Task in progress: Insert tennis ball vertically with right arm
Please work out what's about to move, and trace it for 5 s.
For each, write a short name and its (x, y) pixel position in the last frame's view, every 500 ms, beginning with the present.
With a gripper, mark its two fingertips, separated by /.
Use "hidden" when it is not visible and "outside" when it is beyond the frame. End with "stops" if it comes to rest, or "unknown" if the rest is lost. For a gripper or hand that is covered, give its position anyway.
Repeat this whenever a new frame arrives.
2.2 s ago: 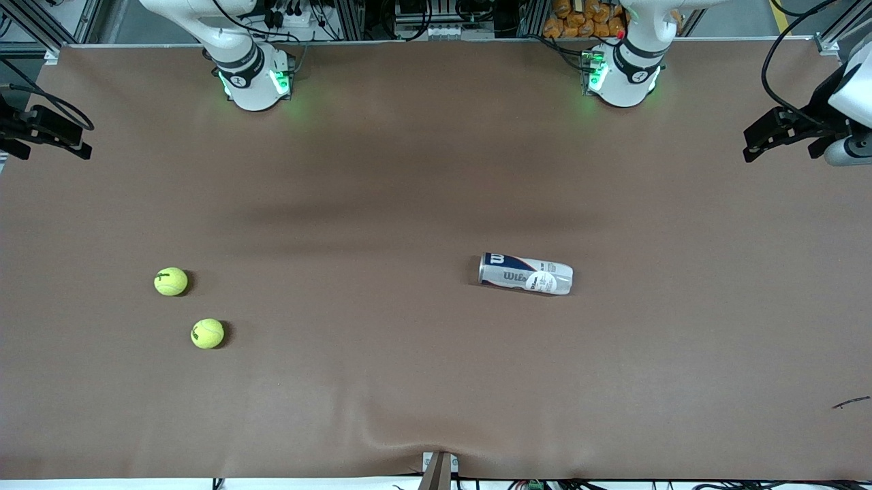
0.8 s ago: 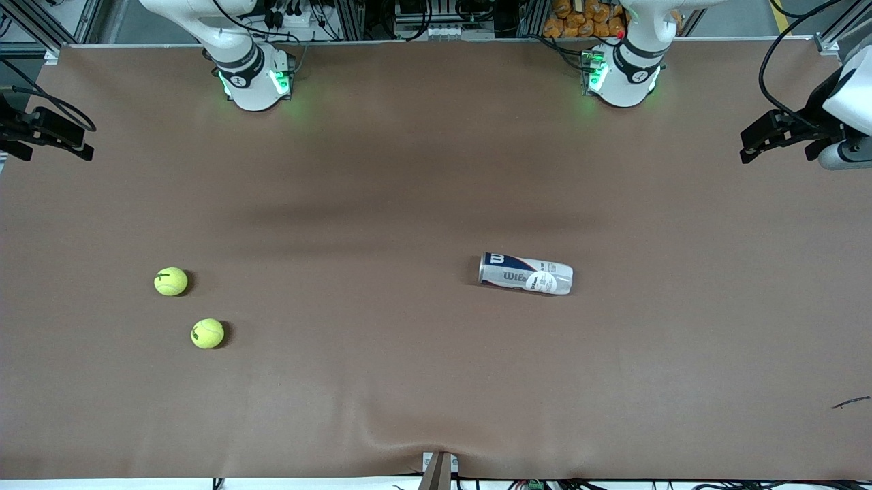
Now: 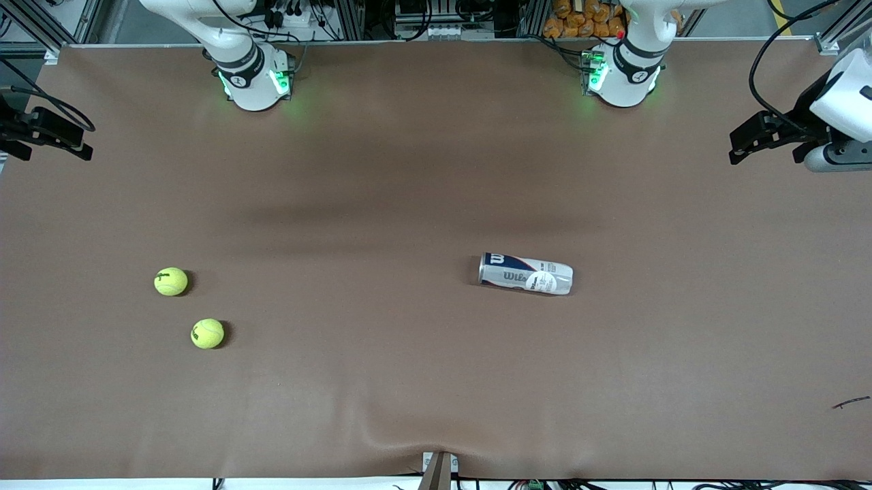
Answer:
robot's left gripper: (733, 160)/(792, 158) (702, 173)/(759, 174) (624, 190)/(674, 198) (557, 195)/(598, 212) (524, 221)/(555, 245) (523, 238)/(539, 271) (524, 244)/(531, 279) (522, 249)/(525, 283) (523, 249)/(524, 282) (527, 254)/(528, 287) (529, 257)/(529, 290)
robot's right gripper: (33, 155)/(89, 155) (33, 155)/(89, 155) (33, 155)/(89, 155) (37, 157)/(93, 156) (39, 157)/(94, 157) (42, 158)/(98, 158) (46, 160)/(101, 159) (60, 172)/(112, 172) (90, 201)/(138, 200) (109, 255)/(151, 249) (128, 273)/(167, 266)

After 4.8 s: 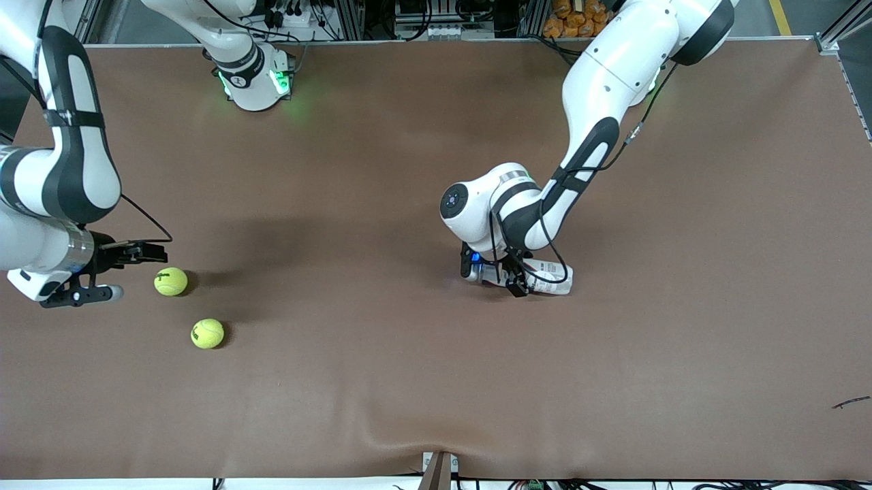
white tennis ball can: (526, 275) (526, 275) (525, 277) (508, 274) (477, 267) (416, 258) (369, 256) (371, 264) (381, 271) stops
yellow tennis ball: (170, 282) (170, 282) (170, 282) (170, 282) (170, 282) (169, 282) (163, 284) (176, 278) (210, 274) (276, 277) (318, 276)
robot's left gripper: (529, 257)/(530, 290) (528, 258)/(529, 290) (528, 262)/(529, 293) (528, 266)/(529, 290) (489, 259)/(492, 282) (410, 249)/(425, 269) (354, 252)/(374, 275) (359, 264)/(378, 289) (371, 265)/(387, 291) stops
robot's right gripper: (123, 263)/(163, 258) (139, 283)/(177, 274) (147, 286)/(183, 278) (144, 287)/(178, 278) (147, 285)/(180, 276) (154, 284)/(177, 278) (147, 290)/(170, 282) (160, 277)/(179, 268) (198, 277)/(216, 272) (265, 278)/(286, 279) (331, 268)/(353, 274)

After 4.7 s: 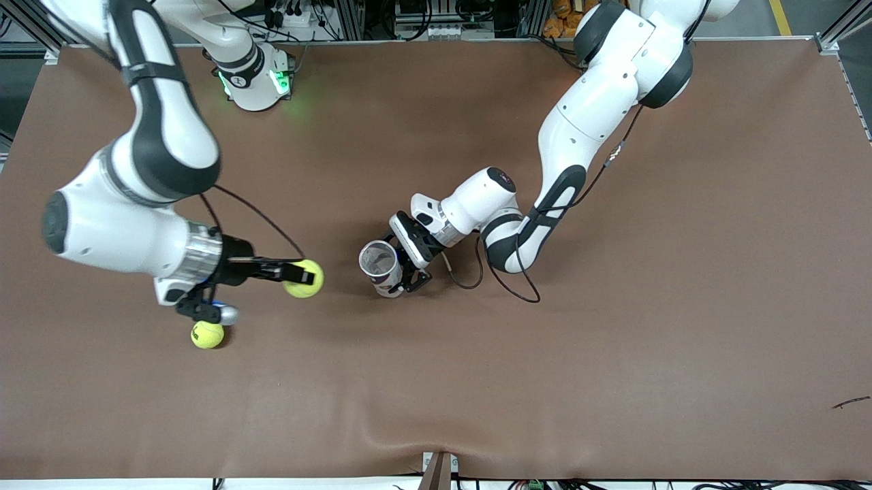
yellow tennis ball: (302, 279) (328, 274) (354, 268) (379, 263) (384, 269) (384, 270) (386, 272) (388, 276) stops
robot's right gripper: (290, 275)/(312, 278) (349, 260)/(372, 268) (367, 248)/(389, 256) (353, 249)/(385, 262) (277, 284)/(311, 291) (226, 318)/(258, 309) (207, 346)/(238, 324) (186, 361)/(214, 331) (190, 357)/(216, 328) (194, 352)/(219, 325) (211, 339)/(230, 322)

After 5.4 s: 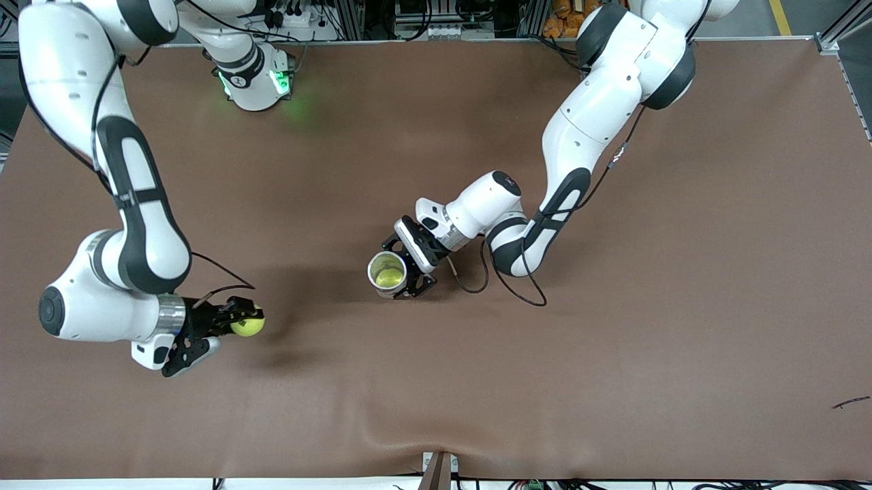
yellow tennis ball: (247, 320) (313, 288) (351, 269) (375, 259) (379, 260) (380, 264) stops
robot's left gripper: (376, 268)/(394, 296) (372, 263)/(390, 292) (371, 262)/(388, 291) (371, 262)/(389, 291) (372, 260)/(390, 292) (372, 260)/(391, 292) (381, 259)/(399, 290) (407, 265)/(424, 296) (437, 275)/(459, 304) (458, 308)/(490, 331) (482, 318)/(524, 328)
robot's right gripper: (242, 327)/(261, 314) (305, 291)/(328, 289) (343, 269)/(367, 273) (364, 256)/(389, 260) (357, 254)/(392, 260) (355, 255)/(390, 261) (303, 270)/(340, 273) (200, 264)/(241, 261) (90, 208)/(138, 203) (44, 173)/(96, 173) (28, 157)/(83, 158)

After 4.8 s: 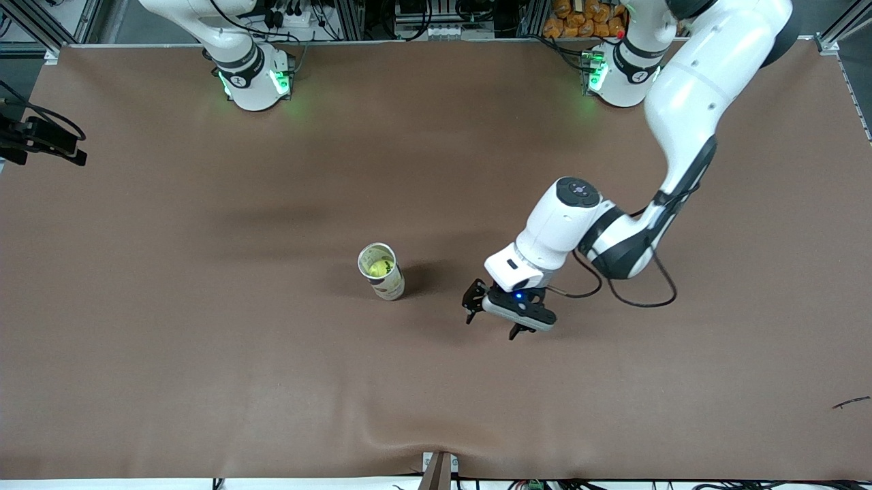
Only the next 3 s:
robot's left gripper: (470, 322)/(509, 336) (530, 297)/(577, 300) (589, 277)/(640, 273) (650, 261)/(702, 248) (692, 236)/(743, 221) (728, 197)/(785, 188) (729, 152)/(786, 145)

